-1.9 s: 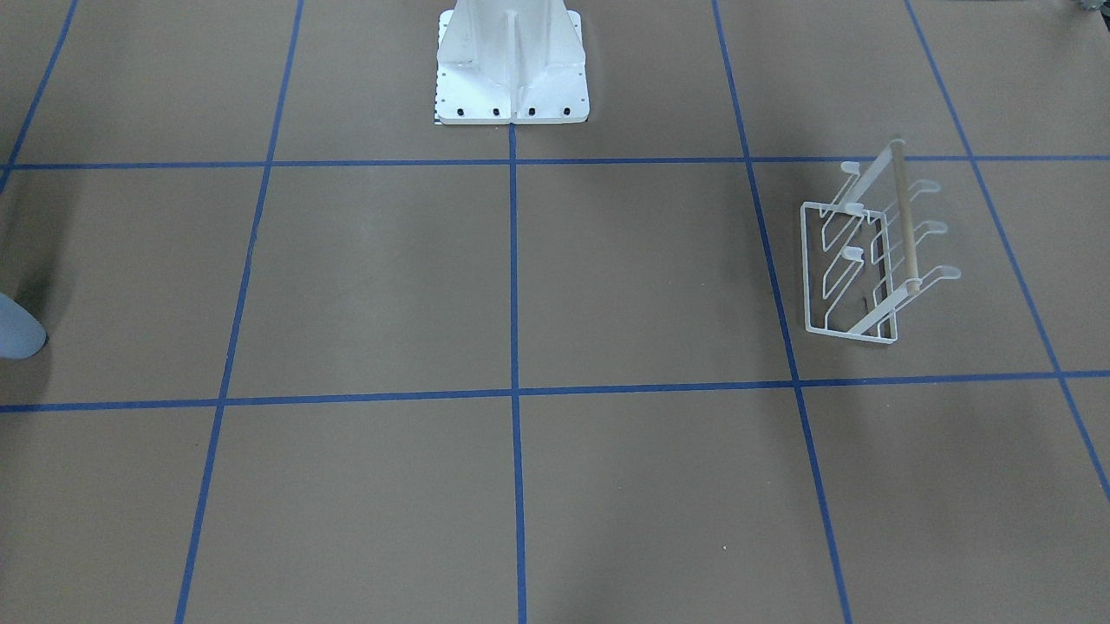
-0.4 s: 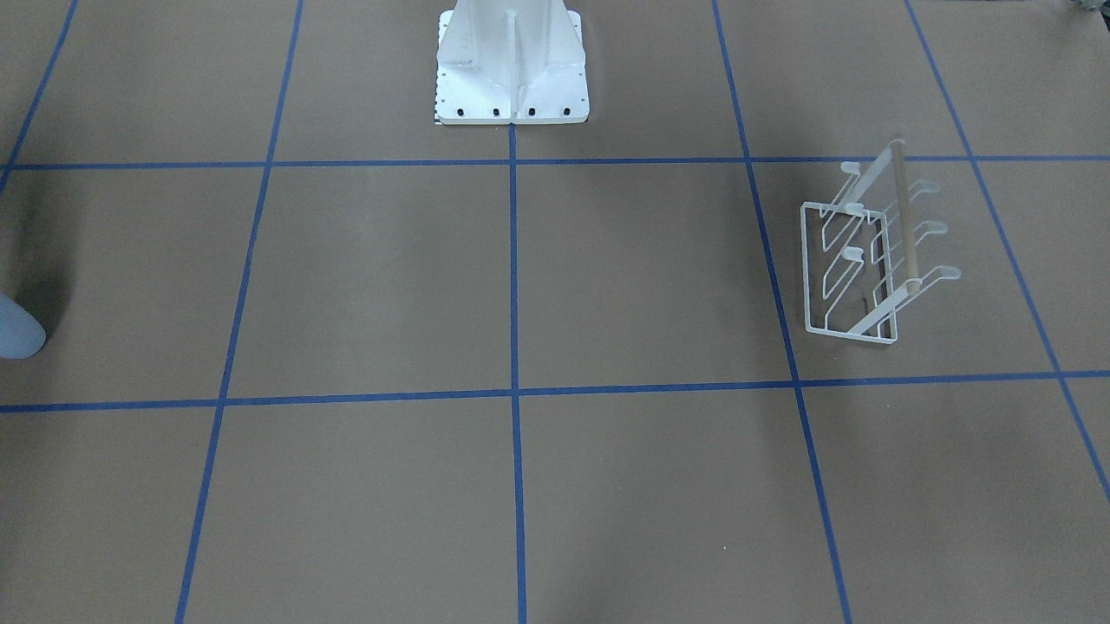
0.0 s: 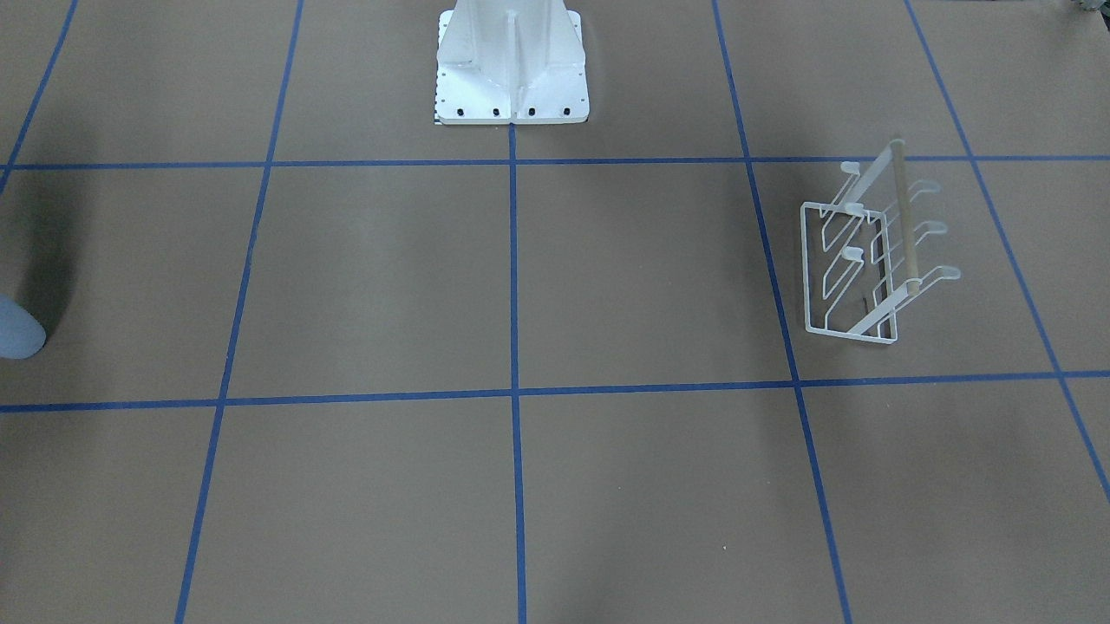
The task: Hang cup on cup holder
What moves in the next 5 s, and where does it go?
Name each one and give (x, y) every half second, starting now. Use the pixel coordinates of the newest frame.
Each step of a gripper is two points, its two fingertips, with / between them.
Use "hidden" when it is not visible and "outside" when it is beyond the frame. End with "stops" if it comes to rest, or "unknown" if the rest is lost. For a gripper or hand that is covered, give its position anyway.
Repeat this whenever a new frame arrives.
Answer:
light blue cup: (9, 324) (9, 324) (9, 324) (10, 325) (14, 326) (17, 327) (37, 323) (87, 249) (145, 156) hidden hidden
robot's left gripper: outside outside outside outside outside outside outside outside/(1085, 296) (910, 237)/(911, 198) (744, 98)/(750, 48) (622, 26)/outside
robot's right gripper: outside outside outside outside outside outside outside (39, 276)/(37, 278) (116, 180)/(116, 183) (219, 55)/(219, 59) outside

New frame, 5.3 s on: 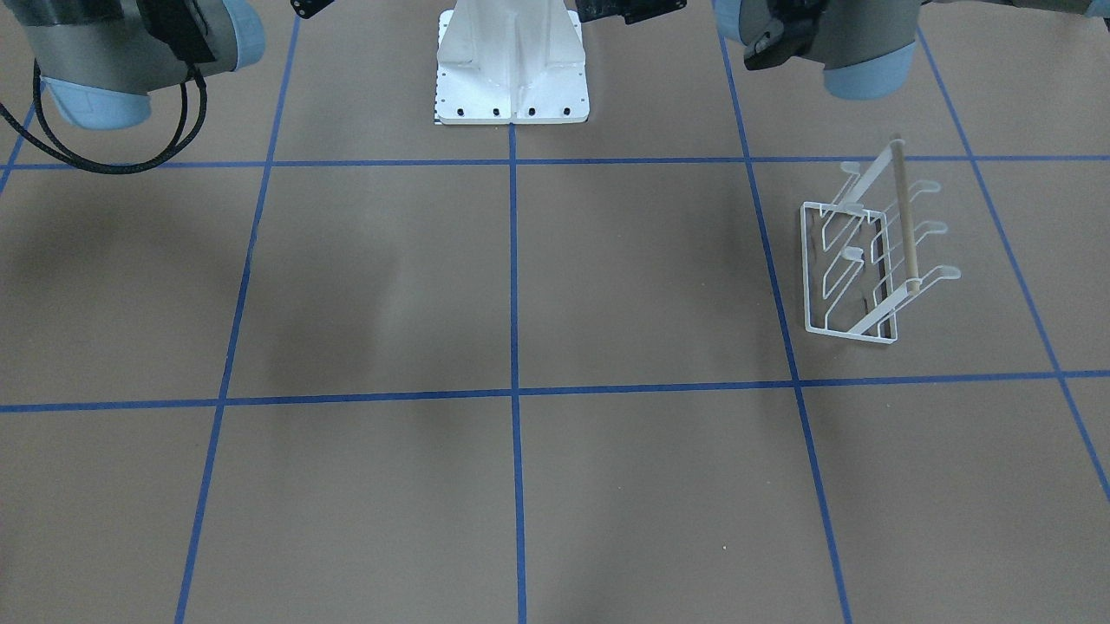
light blue cup: hidden hidden hidden hidden hidden hidden hidden hidden (536, 36) (599, 95) (701, 189)
robot's left gripper: (576, 11)/outside outside outside outside outside outside outside outside outside (622, 122)/(607, 86) (730, 195)/(693, 174)
robot's right gripper: outside outside outside outside outside outside outside outside/(394, 2) (302, 16)/(313, 91) (124, 237)/(106, 292) outside

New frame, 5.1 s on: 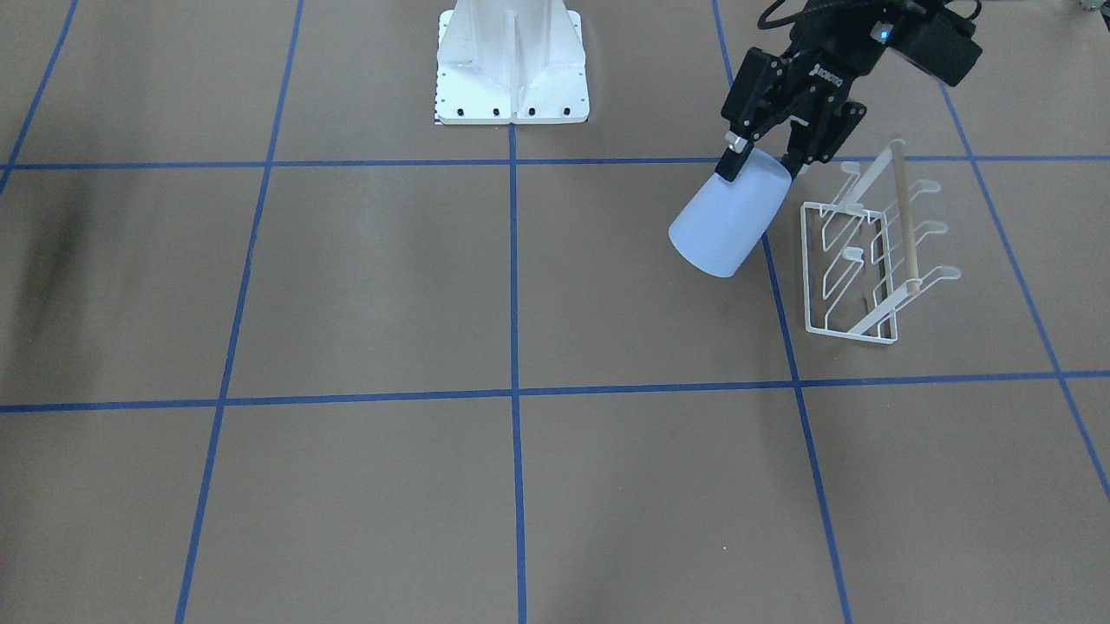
light blue cup: (728, 215) (776, 219) (823, 224) (856, 229) (854, 237) (853, 243) (853, 247) (853, 251) (850, 257) (841, 265) (834, 270)
robot's left gripper: (764, 197)/(721, 181) (867, 207)/(808, 204) (891, 203)/(832, 203) (892, 213)/(835, 215) (889, 219)/(832, 221) (887, 227)/(832, 230) (890, 228)/(836, 230) (889, 234)/(836, 235) (888, 241)/(836, 243) (886, 242)/(834, 244) (895, 242)/(824, 244)

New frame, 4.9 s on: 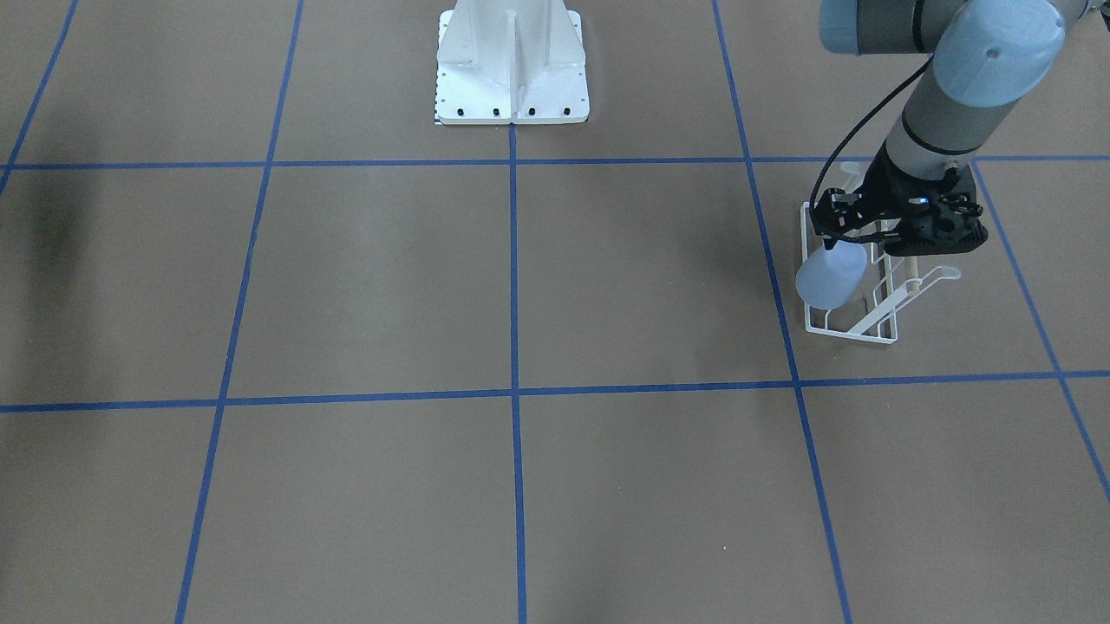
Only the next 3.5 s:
robot's left gripper: (891, 242)/(827, 245) (912, 242)/(839, 246) (1062, 248)/(977, 247) outside outside stops

